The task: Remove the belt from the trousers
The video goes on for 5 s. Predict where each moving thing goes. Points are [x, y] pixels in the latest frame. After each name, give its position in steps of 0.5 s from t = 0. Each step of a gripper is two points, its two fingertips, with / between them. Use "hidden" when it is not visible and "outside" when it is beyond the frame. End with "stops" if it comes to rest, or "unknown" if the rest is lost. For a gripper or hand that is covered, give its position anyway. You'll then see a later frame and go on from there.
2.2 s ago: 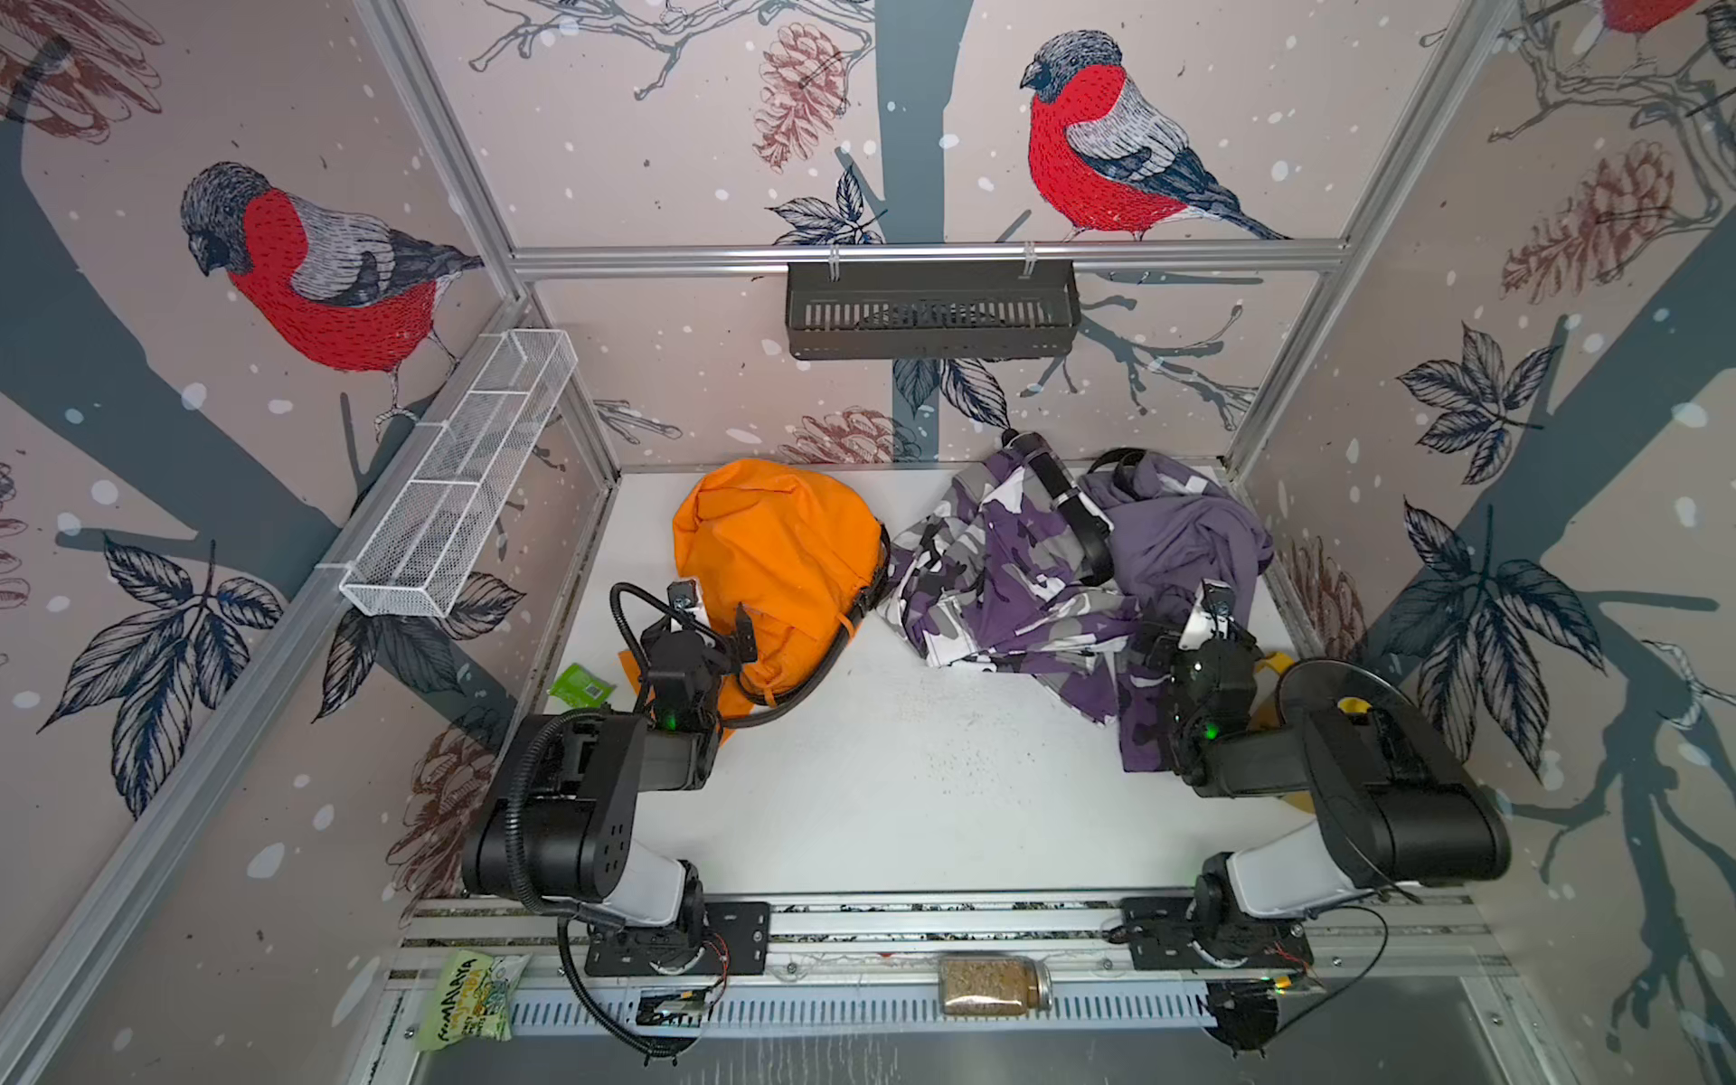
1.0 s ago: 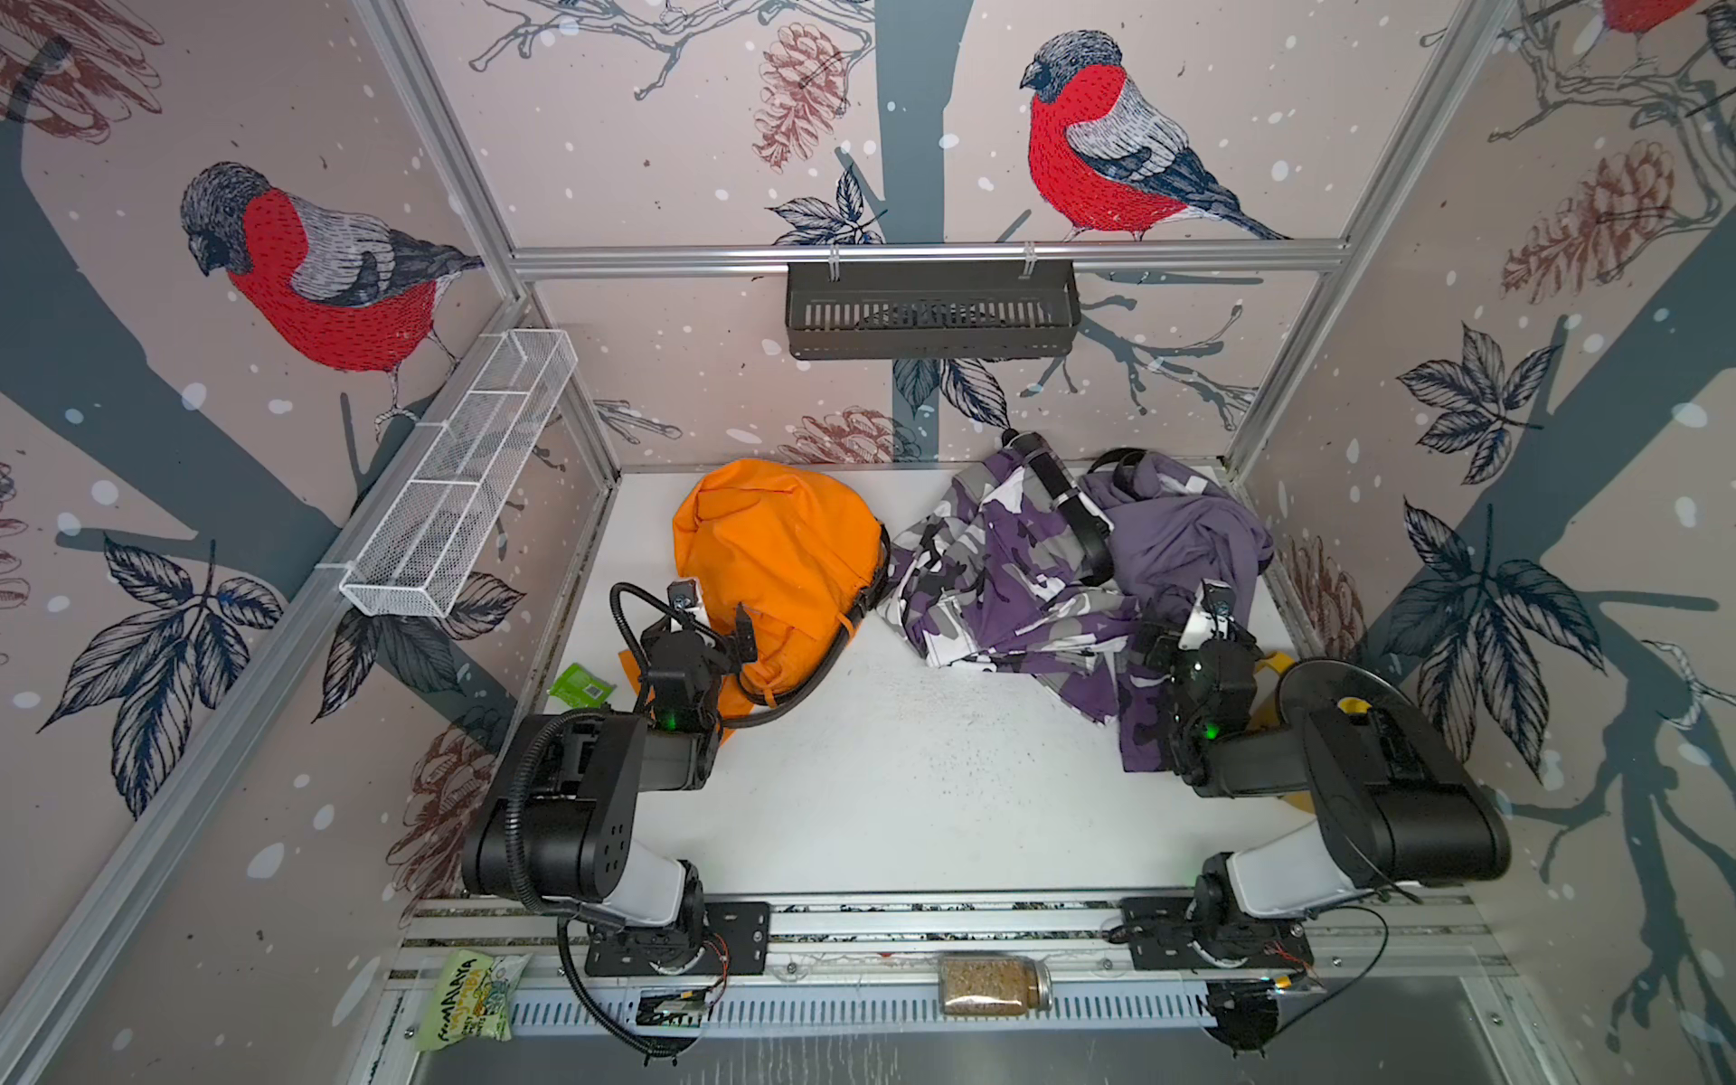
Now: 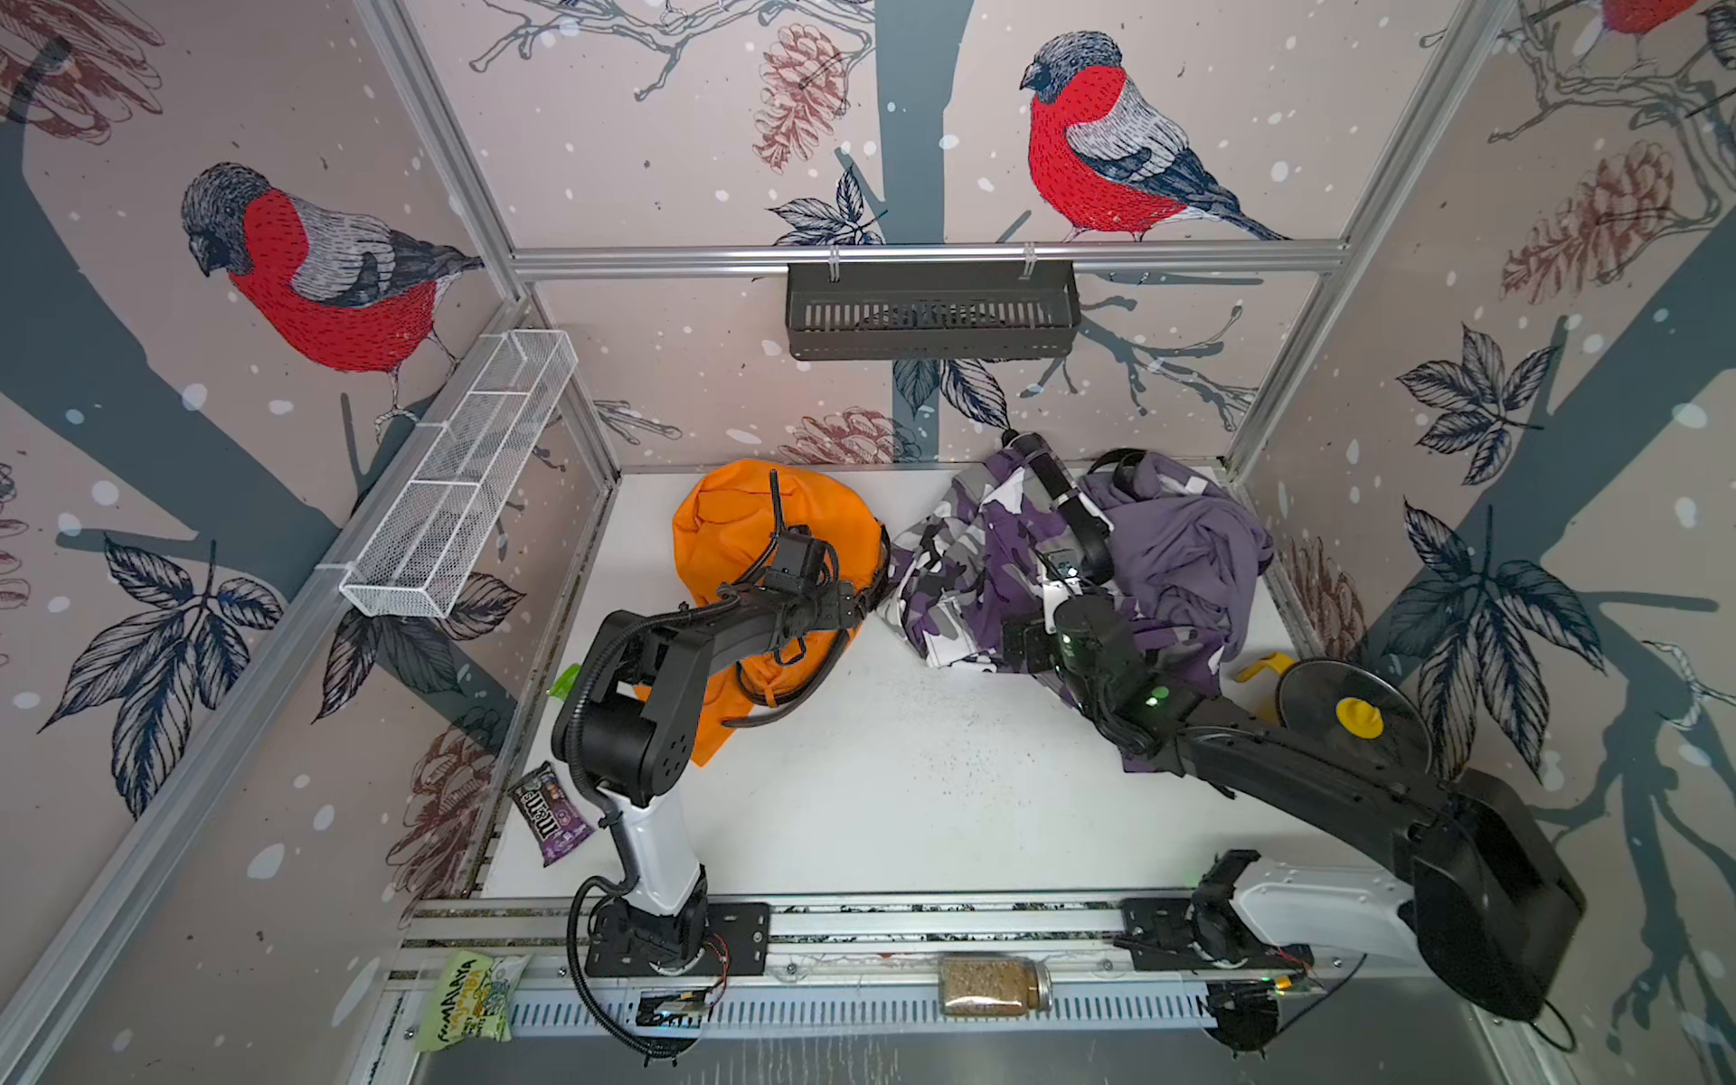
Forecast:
orange trousers: [765, 586] [763, 589] [758, 592] [765, 596] [778, 608] [830, 556] [866, 605] [888, 640] [892, 653] [892, 647] [888, 624]
black belt: [836, 643] [817, 642] [800, 629] [817, 627] [860, 629] [947, 491] [957, 628] [956, 718] [940, 737] [914, 729] [943, 674]
robot's left gripper: [790, 607]/[848, 603] [794, 618]/[798, 617] [785, 585]/[788, 583] [804, 573]/[807, 571] [834, 598]/[837, 596] [739, 526]/[800, 510] [670, 514]/[745, 493] [796, 595]/[860, 593] [858, 617]/[923, 636] [801, 638]/[872, 654] [746, 636]/[821, 640]
robot's right gripper: [1005, 606]/[1073, 593] [885, 591]/[946, 573] [843, 636]/[893, 632] [851, 606]/[871, 604] [849, 563]/[854, 563] [908, 395]/[914, 393] [869, 666]/[874, 658] [956, 740]/[984, 723] [961, 762]/[1002, 734] [920, 826]/[957, 772] [908, 727]/[917, 714]

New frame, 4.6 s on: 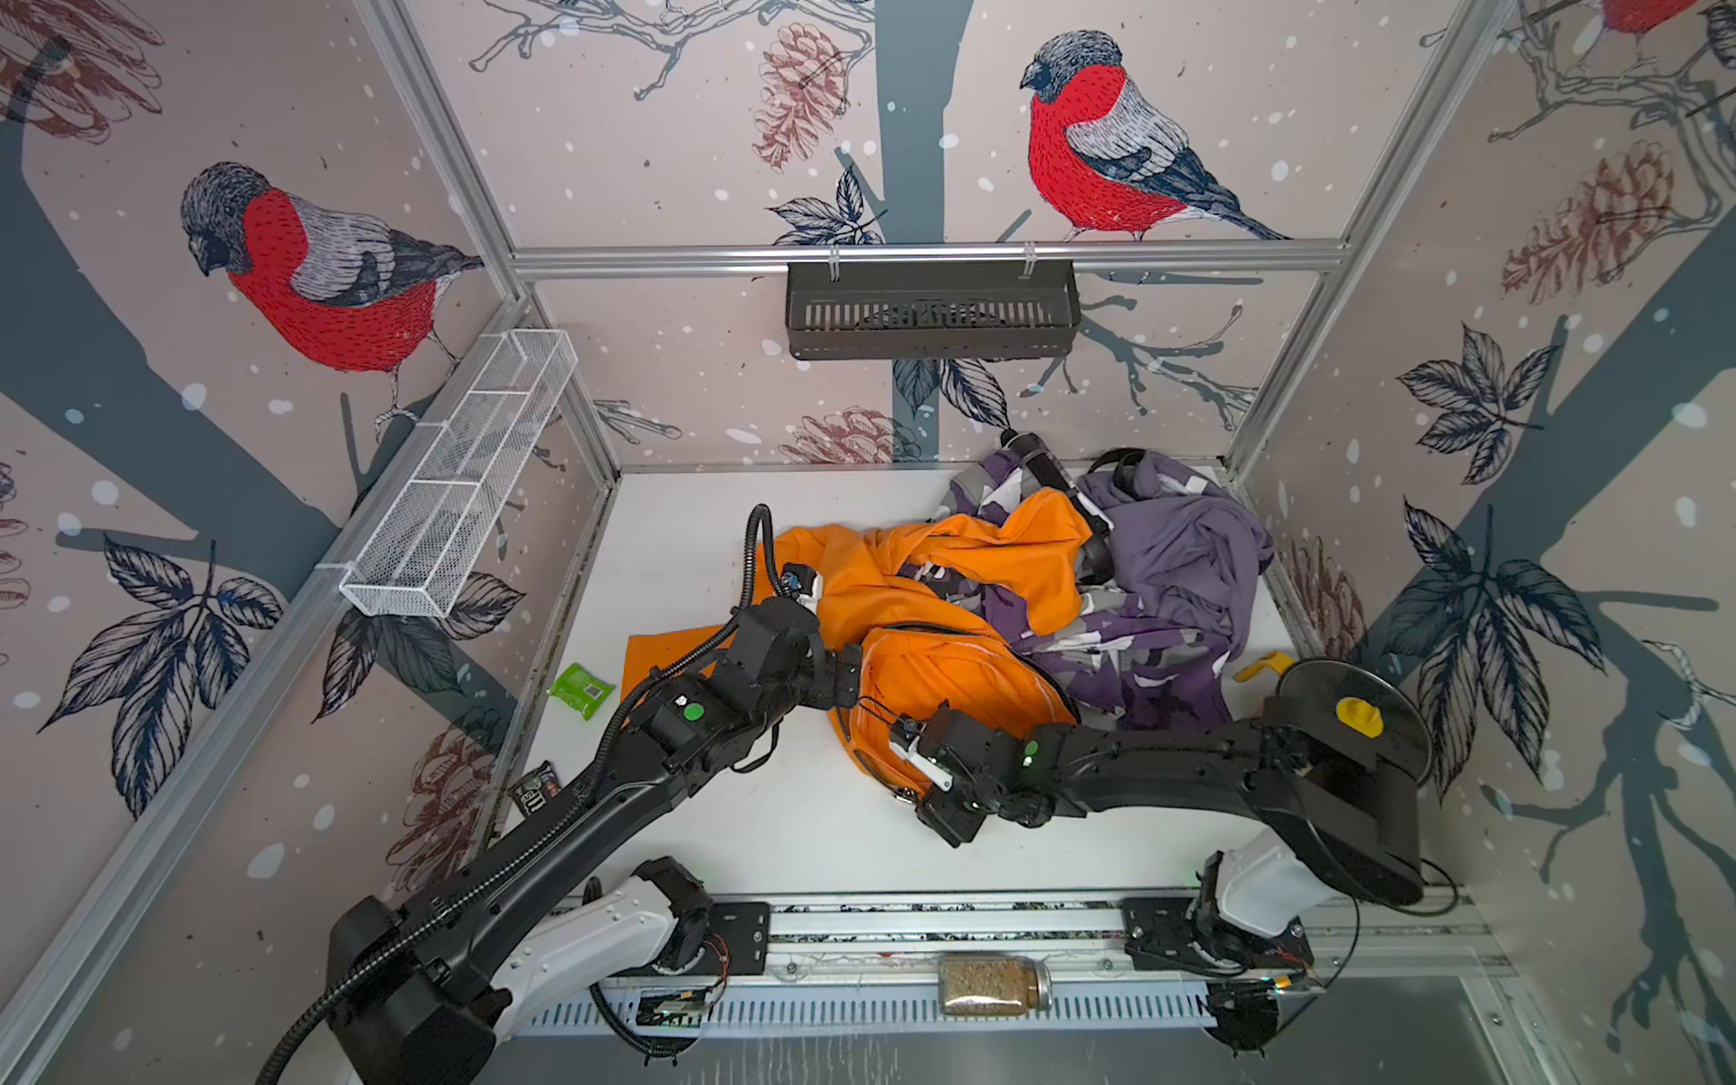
orange trousers: [892, 646] [887, 618] [882, 609] [879, 612] [896, 583] [901, 576] [849, 667] [847, 668] [848, 673] [856, 675] [875, 676]
black belt: [909, 727] [951, 661] [986, 625] [1017, 608] [1016, 526] [999, 486] [956, 638] [946, 641] [938, 649] [960, 646] [1020, 633]
robot's left gripper: [788, 640]/[861, 652] [748, 646]/[822, 652] [824, 649]/[889, 684] [875, 581]/[940, 606] [879, 509]/[884, 511] [865, 581]/[869, 583] [812, 684]/[816, 684] [825, 678]/[829, 679] [751, 654]/[769, 654] [760, 614]/[845, 625] [887, 652]/[950, 676]
robot's right gripper: [922, 820]/[949, 778] [916, 695]/[925, 682] [960, 610]/[970, 597] [974, 594]/[983, 580] [1012, 505]/[1024, 492] [940, 485]/[949, 475] [935, 644]/[964, 625] [924, 681]/[971, 641] [891, 670]/[896, 665] [951, 679]/[955, 675] [1031, 663]/[1036, 663]

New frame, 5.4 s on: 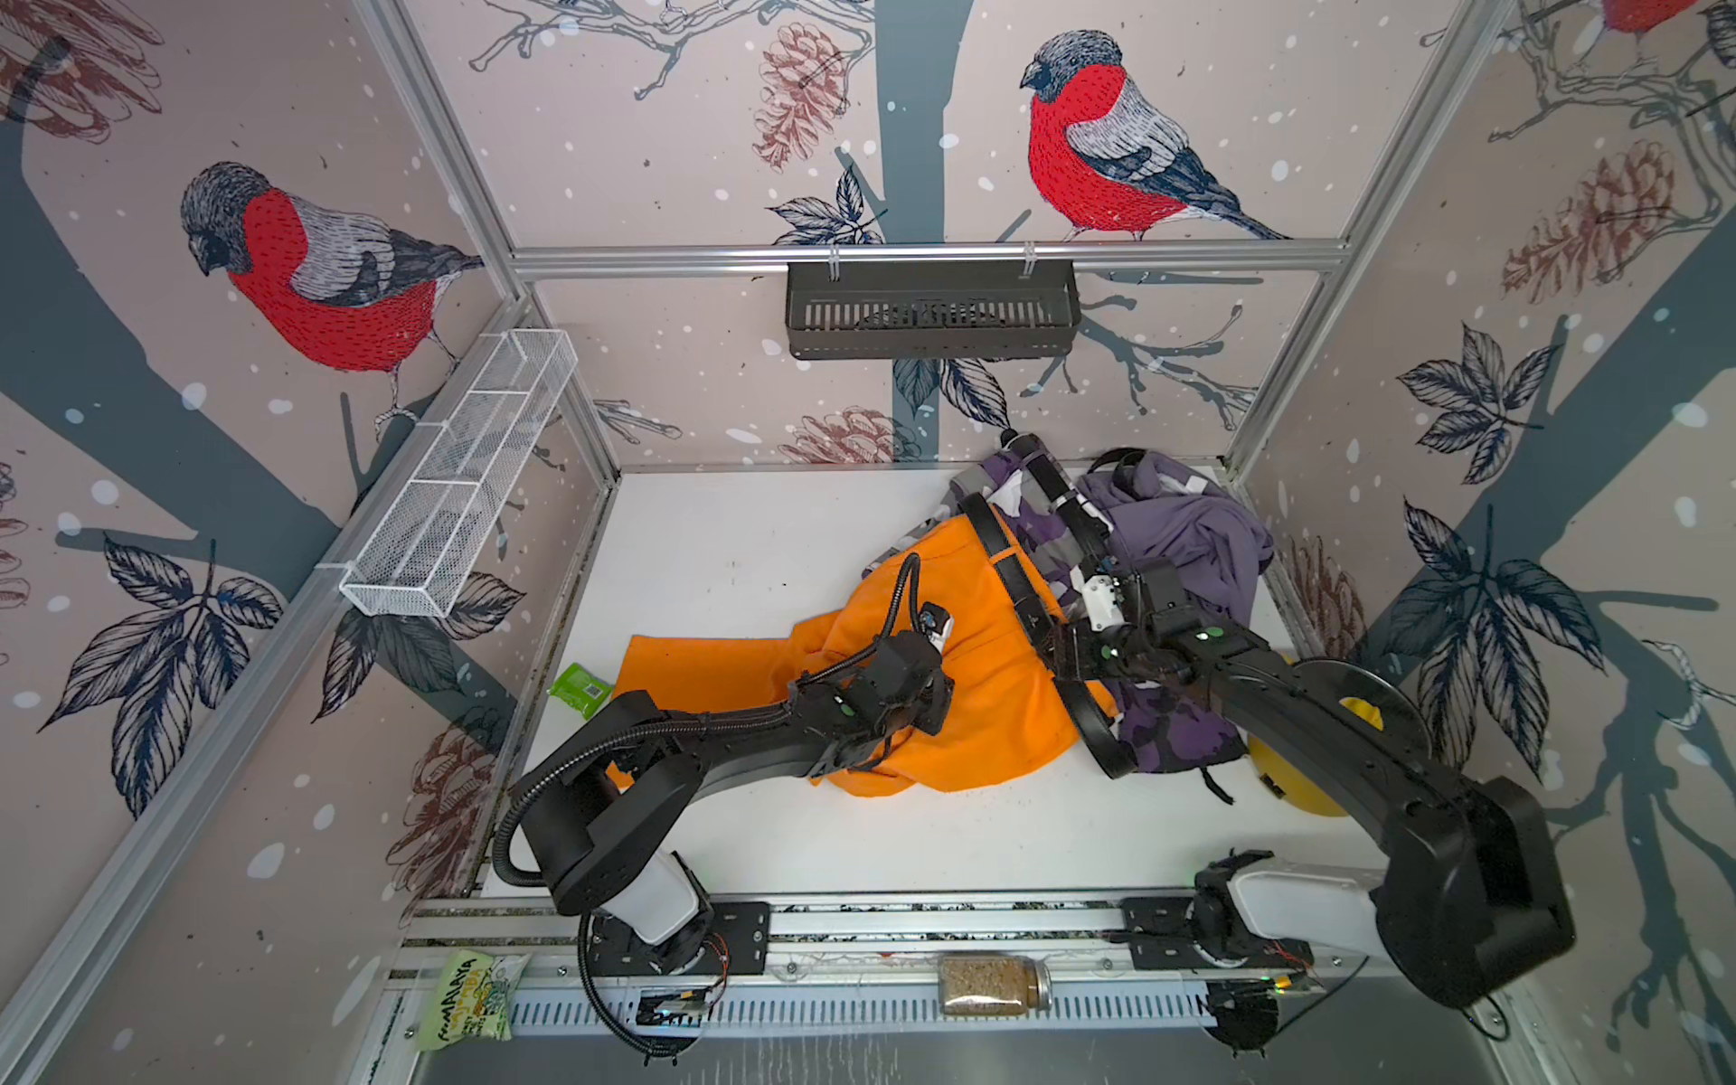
orange trousers: [890, 678] [887, 681] [884, 684] [857, 684] [839, 688] [834, 694] [831, 696] [830, 698] [833, 701] stops
black belt: [1044, 635] [1039, 646] [1050, 643] [1006, 602] [970, 602] [968, 607] [968, 614] [968, 622] [972, 635] [977, 664] [978, 693]
robot's left gripper: [938, 676]/[943, 678] [943, 672]/[946, 673] [929, 675]/[933, 676] [856, 659]/[860, 660] [770, 643]/[843, 644] [826, 566]/[896, 605] [790, 580]/[855, 590] [832, 577]/[893, 628] [897, 561]/[927, 596] [903, 625]/[907, 629] [895, 666]/[899, 669]
robot's right gripper: [1041, 652]/[1083, 649] [1000, 636]/[1065, 614] [1032, 640]/[1057, 628] [985, 597]/[1009, 580] [962, 616]/[982, 594] [954, 627]/[971, 601] [969, 638]/[986, 610] [957, 638]/[972, 610] [952, 652]/[965, 624] [958, 675]/[970, 655] [953, 706]/[984, 663]

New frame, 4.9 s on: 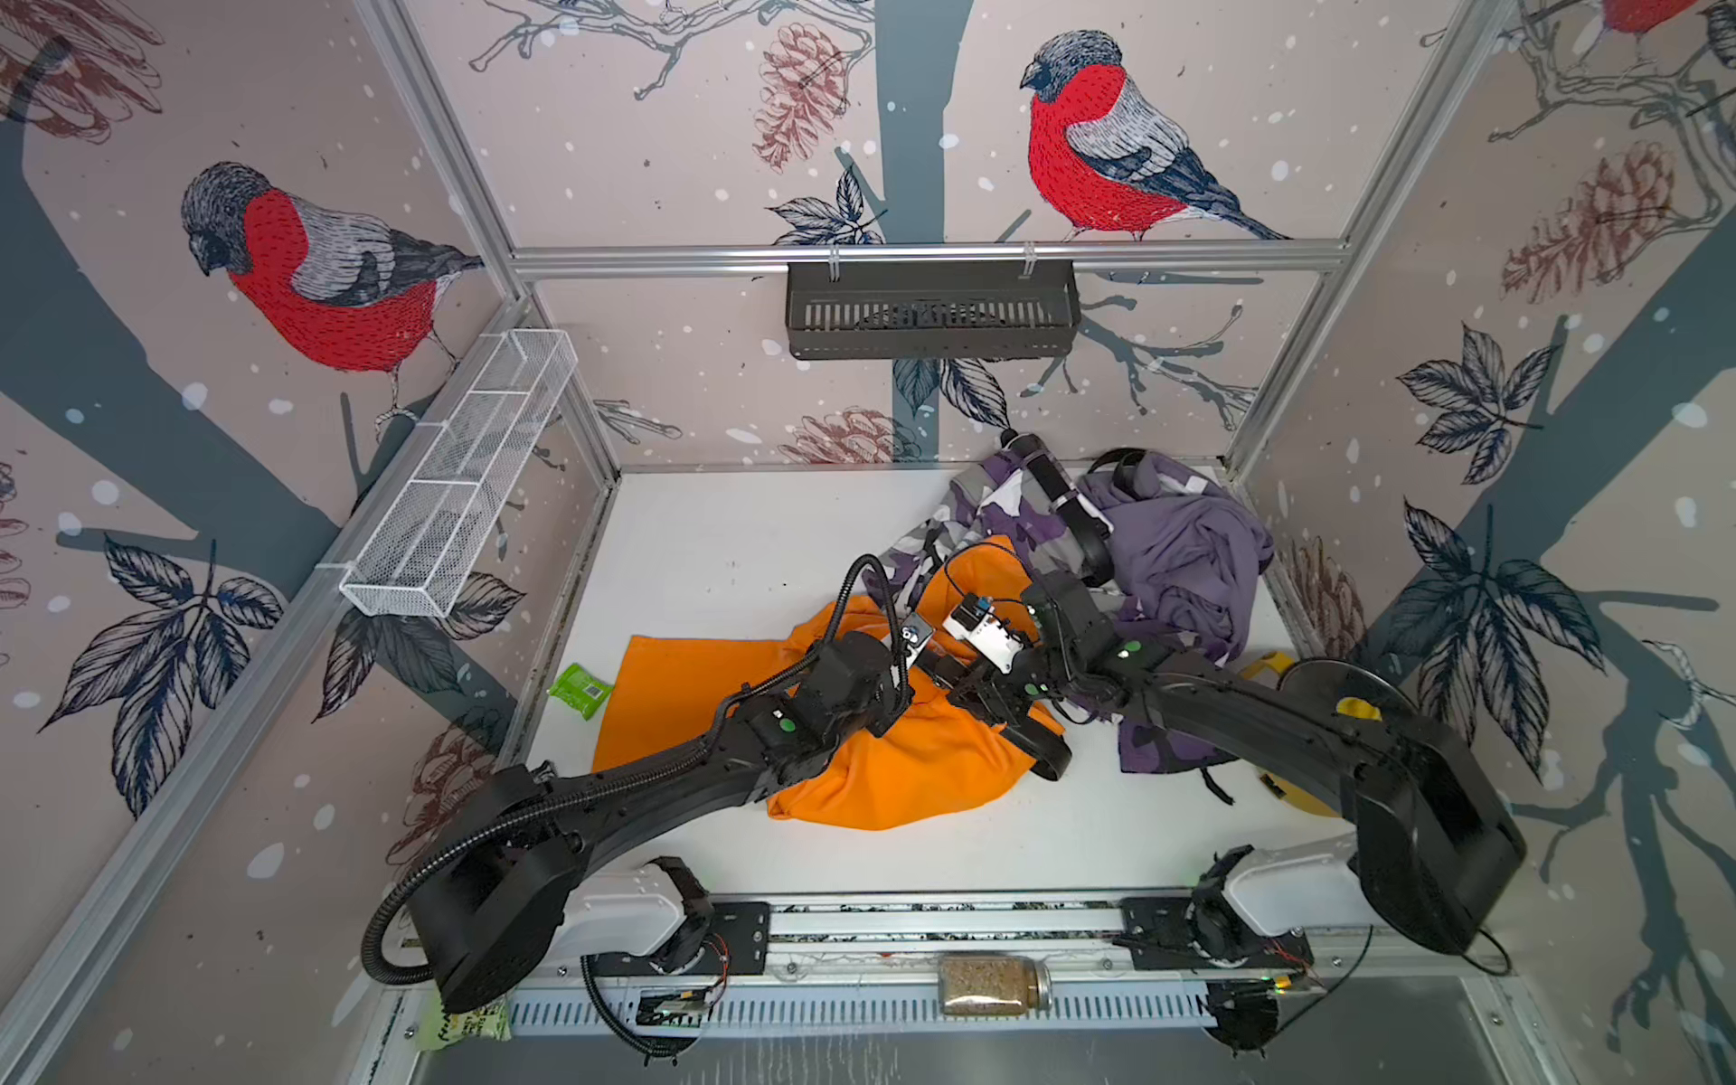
robot's right gripper: [952, 696]/[965, 677] [939, 712]/[978, 656] [918, 691]/[952, 642] [920, 672]/[935, 650] [916, 713]/[947, 652] [918, 710]/[942, 652] [913, 703]/[929, 660] [914, 703]/[929, 665] [918, 695]/[928, 669] [924, 698]/[937, 667] [917, 698]/[940, 650]

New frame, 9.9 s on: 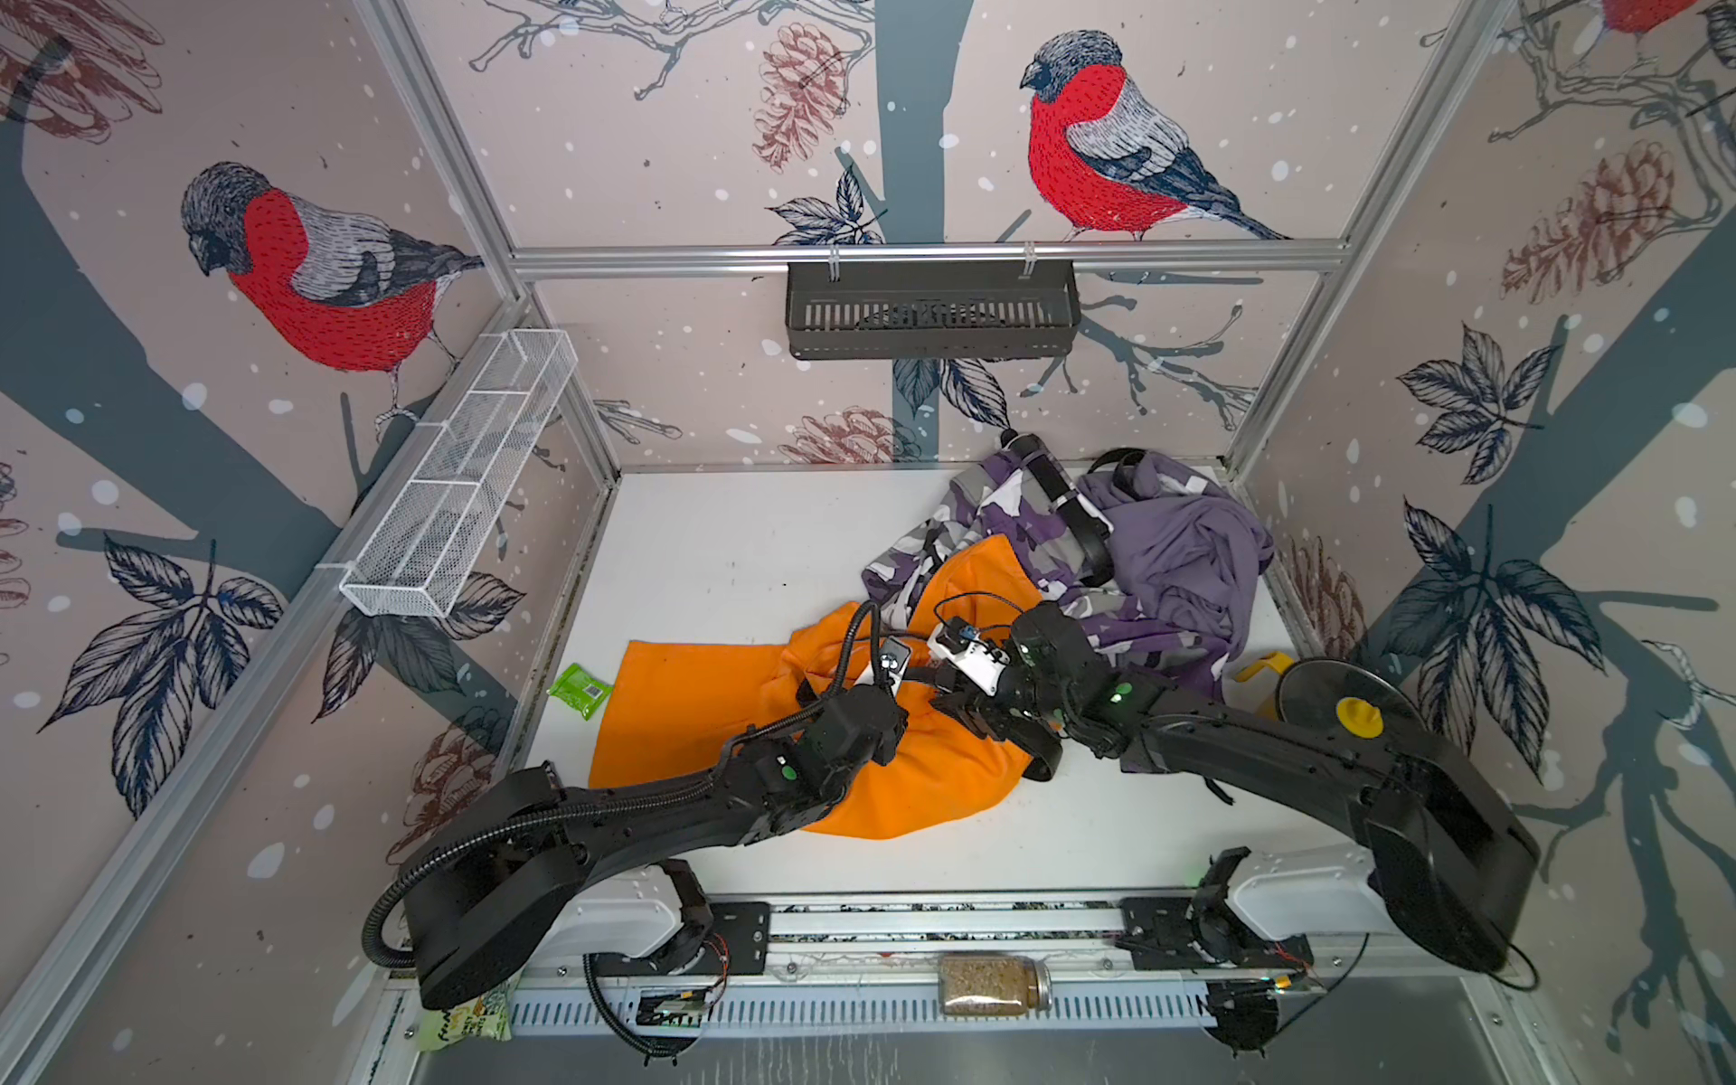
robot's right gripper: [933, 702]/[951, 667] [928, 704]/[946, 667] [936, 694]/[948, 668] [969, 678]/[983, 655] [940, 698]/[967, 651] [924, 693]/[952, 643] [933, 694]/[956, 650] stops

